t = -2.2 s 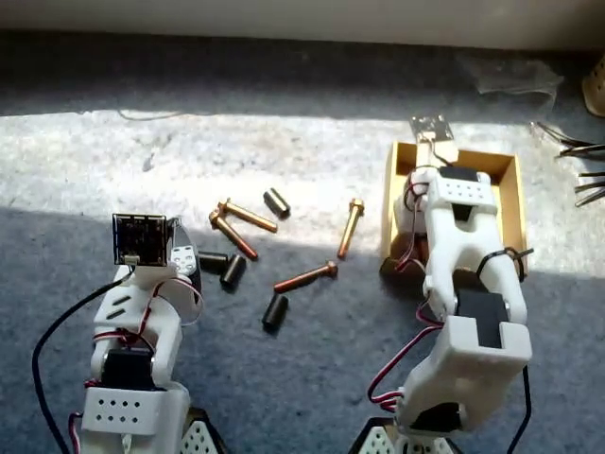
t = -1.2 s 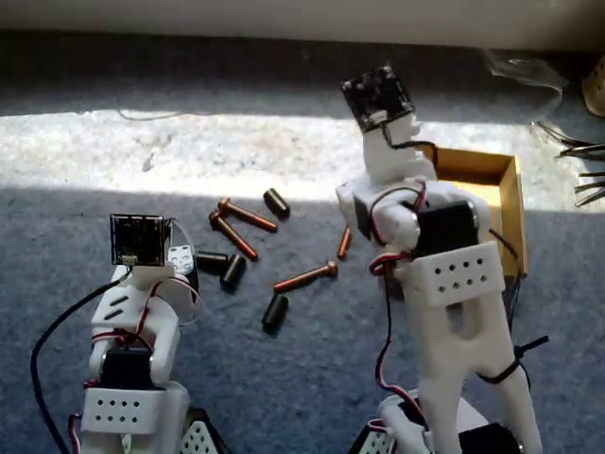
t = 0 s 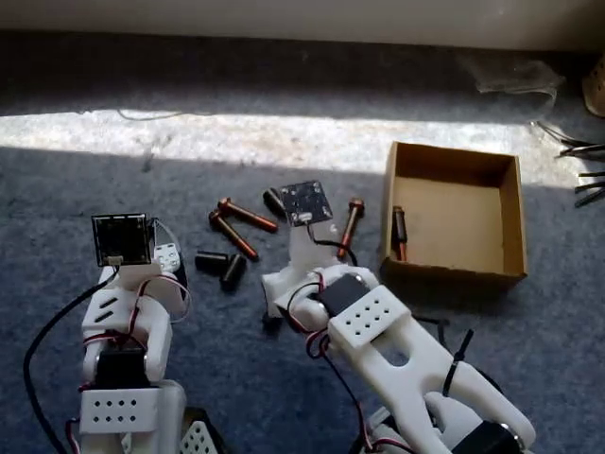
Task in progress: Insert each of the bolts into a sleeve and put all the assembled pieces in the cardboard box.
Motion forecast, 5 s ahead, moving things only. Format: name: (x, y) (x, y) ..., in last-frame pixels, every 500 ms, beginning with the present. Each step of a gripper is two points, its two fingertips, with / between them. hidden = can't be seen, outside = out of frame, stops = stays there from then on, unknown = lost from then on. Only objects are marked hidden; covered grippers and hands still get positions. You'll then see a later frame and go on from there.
right gripper: (286, 309)/(312, 303) (273, 307)/(307, 311) (269, 308)/(304, 311) (270, 311)/(301, 313) (268, 311)/(297, 313) (276, 313)/(303, 311) (282, 313)/(306, 307) (285, 288)/(309, 282) (278, 284)/(303, 278) (260, 305)/(284, 298) (260, 304)/(284, 297)

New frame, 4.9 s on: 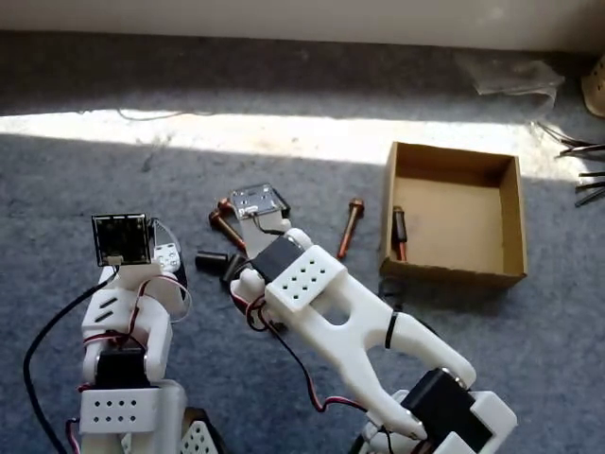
left gripper: (148, 222)/(155, 221) (136, 223)/(143, 221) (124, 219)/(130, 217) stops
right gripper: (260, 305)/(284, 297) (261, 297)/(285, 299) (260, 303)/(285, 305) (265, 292)/(289, 297) (275, 303)/(300, 307) (277, 307)/(301, 313) (279, 312)/(303, 318) (286, 315)/(308, 318) (298, 315)/(319, 313) (309, 314)/(331, 307) (318, 313)/(336, 302)

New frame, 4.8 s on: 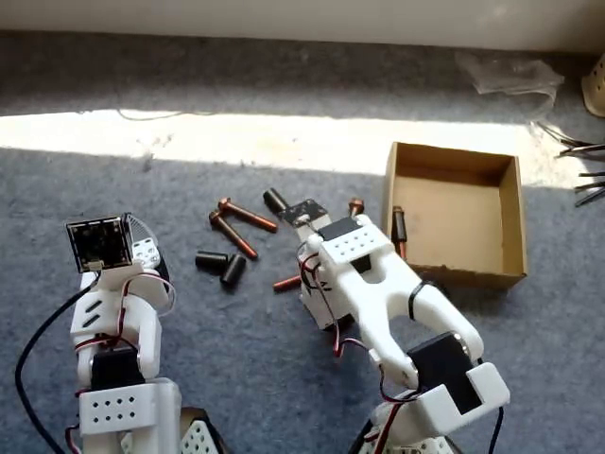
black sleeve: hidden hidden hidden hidden (314, 257) (327, 252) (338, 255) (346, 261) stops
left gripper: (123, 217)/(130, 215) (123, 217)/(130, 215) (123, 217)/(130, 215) (123, 217)/(130, 215) (123, 217)/(130, 215) (123, 217)/(130, 215) (130, 221)/(137, 219) (146, 223)/(152, 223) (187, 217)/(195, 218) (201, 220)/(217, 216) (204, 226)/(224, 216)
right gripper: (317, 314)/(337, 304) (319, 312)/(334, 299) (319, 309)/(331, 295) (313, 304)/(324, 289) (307, 273)/(323, 259) (319, 261)/(338, 250) (328, 263)/(348, 254) (334, 266)/(355, 260) stops

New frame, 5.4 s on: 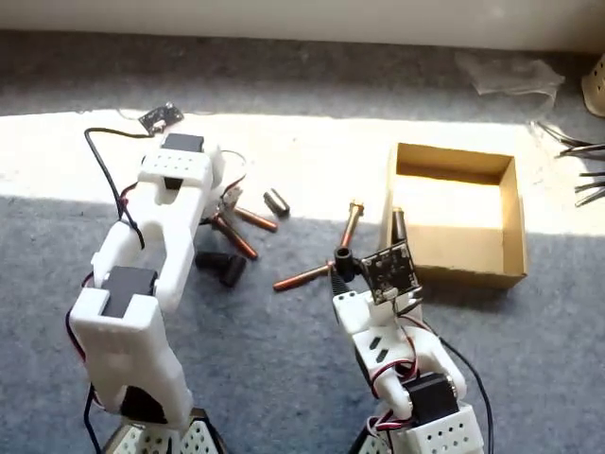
black sleeve: (345, 264) (345, 264) (345, 264) (345, 264) (345, 264) (345, 264) (345, 264) (345, 264) (344, 260) (336, 250) (323, 244)
copper bolt: (233, 236) (233, 236) (233, 236) (233, 236) (234, 236) (232, 233) (229, 228) (223, 216) (215, 212) (205, 201) (200, 186)
copper bolt: (248, 215) (248, 215) (248, 215) (248, 214) (248, 214) (250, 212) (252, 209) (257, 204) stops
left gripper: (205, 230)/(227, 216) (210, 230)/(231, 218) (213, 231)/(233, 219) (215, 229)/(232, 219) (217, 228)/(231, 219) (218, 224)/(231, 217) (218, 219)/(231, 214) (216, 204)/(230, 204) (212, 198)/(225, 202) (202, 187)/(215, 190) (197, 172)/(211, 176)
right gripper: (332, 268)/(355, 261) (332, 268)/(355, 261) (332, 268)/(355, 261) (332, 268)/(355, 261) (332, 268)/(355, 261) (332, 268)/(355, 261) (332, 268)/(355, 261) (332, 268)/(355, 261) (331, 264)/(354, 257) (324, 255)/(347, 246) (310, 249)/(333, 240)

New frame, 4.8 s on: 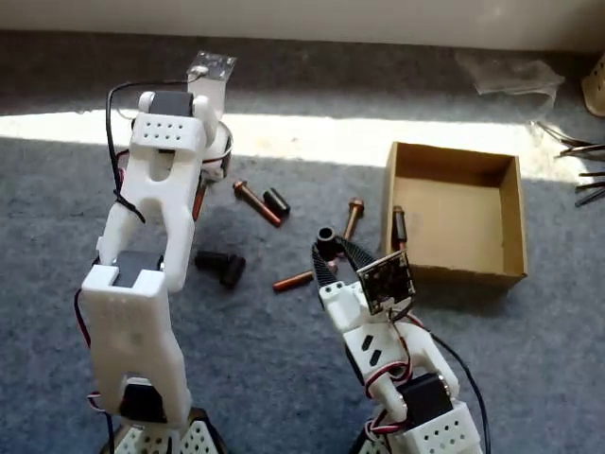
black sleeve: (327, 243) (316, 245) (305, 248) (296, 250) (296, 250) (296, 250) (296, 250) (296, 250) (296, 250) (296, 250) hidden
copper bolt: (201, 191) (199, 179) (196, 167) (215, 157) (219, 158) (226, 171) (243, 182) (261, 192) (270, 198) (276, 204) (289, 215)
left gripper: (199, 176)/(212, 180) (194, 166)/(210, 169) (190, 157)/(208, 159) (206, 149)/(228, 151) (207, 151)/(231, 154) (214, 162)/(237, 164) (231, 172)/(255, 175) (248, 183)/(272, 186) (258, 189)/(283, 192) (264, 194)/(288, 197) (277, 204)/(301, 208)
right gripper: (315, 248)/(337, 239) (304, 250)/(326, 241) (293, 252)/(315, 243) (285, 253)/(306, 244) stops

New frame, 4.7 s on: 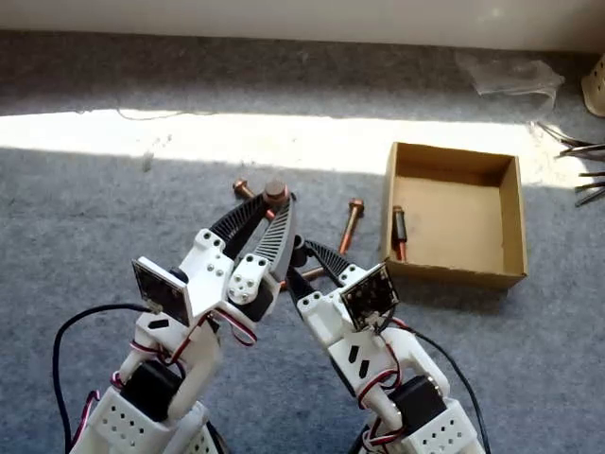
black sleeve: (296, 250) hidden (296, 250) (296, 250) hidden hidden (297, 253) (296, 253) (296, 253) (321, 251) (375, 244)
copper bolt: (278, 207) (291, 217) (287, 216) (288, 219) (292, 228) (293, 233) (289, 230) (292, 243) (295, 249) (320, 248) (375, 240)
left gripper: (266, 197)/(290, 201) (280, 206)/(303, 210) (275, 206)/(299, 208) (276, 209)/(299, 212) (279, 217)/(302, 220) (278, 217)/(302, 221) (268, 205)/(296, 211) (261, 199)/(289, 205) (224, 182)/(240, 185) (188, 177)/(194, 178) (179, 190)/(185, 191)
right gripper: (285, 253)/(306, 244) (285, 253)/(306, 244) (285, 253)/(306, 244) (285, 254)/(306, 244) (285, 255)/(308, 245) (285, 255)/(308, 246) (285, 255)/(307, 245) (285, 255)/(306, 245) (285, 255)/(306, 244) (309, 254)/(332, 245) (363, 248)/(386, 242)

